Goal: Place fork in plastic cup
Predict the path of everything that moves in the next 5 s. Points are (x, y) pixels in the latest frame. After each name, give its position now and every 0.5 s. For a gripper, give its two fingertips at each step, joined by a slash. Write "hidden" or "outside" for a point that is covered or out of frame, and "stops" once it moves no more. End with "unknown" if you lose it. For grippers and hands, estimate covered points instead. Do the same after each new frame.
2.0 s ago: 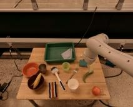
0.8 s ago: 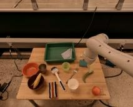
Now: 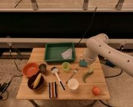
metal fork: (72, 76) (72, 76) (72, 76) (72, 76) (72, 76) (72, 76) (72, 76) (72, 76) (72, 76) (72, 76) (76, 76)
white paper cup: (73, 85) (73, 85) (73, 85) (73, 85) (73, 85) (73, 85) (73, 85) (73, 85) (73, 85) (73, 85) (81, 90)
robot's right gripper: (89, 72)/(78, 61) (89, 72)/(78, 61) (81, 71)/(70, 62) (78, 72)/(68, 63) (81, 72)/(72, 63) (81, 74)/(71, 66) (81, 74)/(72, 66) (81, 74)/(73, 65) (81, 73)/(73, 66) (78, 71)/(76, 69) (78, 70)/(77, 70)

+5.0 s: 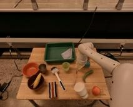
metal fork: (76, 76) (75, 77) (74, 76) (74, 72) (74, 66) (74, 60) (71, 56) (67, 55) (66, 57) (66, 59) (65, 60)
white paper cup: (81, 90) (93, 100) (78, 103) (62, 104) hidden hidden hidden hidden hidden hidden hidden
robot's right gripper: (78, 70)/(77, 70) (78, 70)/(77, 69) (77, 68)/(76, 68) (77, 63)/(76, 63) (76, 59)/(75, 58) (75, 54)/(74, 53) (71, 50)/(71, 49) (68, 49)/(67, 48) (66, 51)/(64, 49) (70, 57)/(61, 50) (71, 59)/(60, 50)

